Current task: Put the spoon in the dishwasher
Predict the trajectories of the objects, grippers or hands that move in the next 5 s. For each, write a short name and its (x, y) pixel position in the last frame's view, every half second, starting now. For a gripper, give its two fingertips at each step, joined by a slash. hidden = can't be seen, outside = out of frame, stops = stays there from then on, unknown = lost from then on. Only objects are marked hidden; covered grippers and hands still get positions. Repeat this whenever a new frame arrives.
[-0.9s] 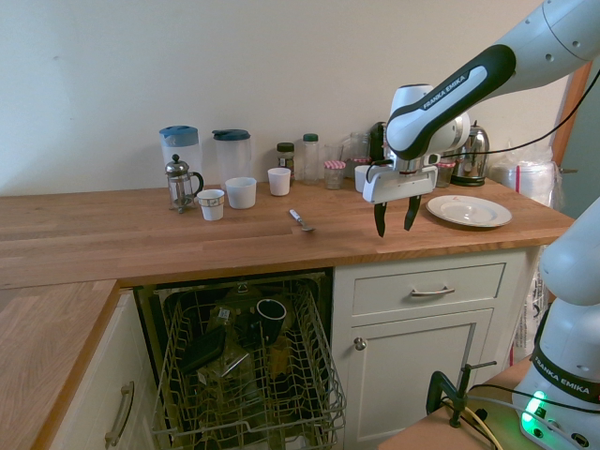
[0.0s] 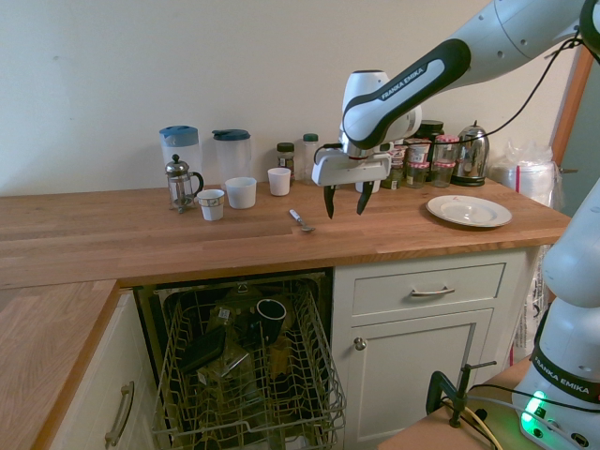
metal spoon with white handle: (301, 221) (301, 221) (301, 221) (301, 221) (301, 221) (301, 221) (301, 221) (298, 217) (289, 205) (283, 203) (298, 265)
robot gripper: (331, 219)/(359, 215) (305, 214)/(333, 211) (292, 221)/(320, 218) (290, 225)/(317, 222) (289, 227)/(316, 225) (292, 227)/(314, 225) (297, 227)/(309, 225) (298, 224)/(302, 223) (287, 215)/(293, 215) (279, 216)/(285, 216) (296, 274)/(303, 273)

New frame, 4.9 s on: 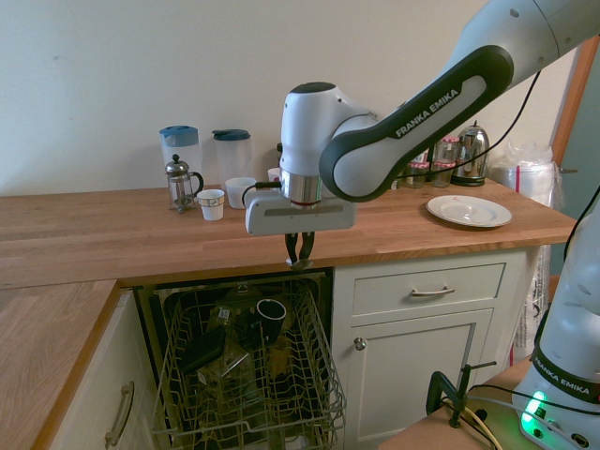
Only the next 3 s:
metal spoon with white handle: (297, 261) (304, 295) (304, 330) (303, 364) (299, 380) (299, 384) (299, 386)
robot gripper: (295, 270)/(302, 269) (301, 303)/(308, 301) (301, 338)/(307, 336) (299, 373)/(306, 372) (294, 389)/(302, 387) (293, 392)/(303, 389) (290, 395)/(307, 390)

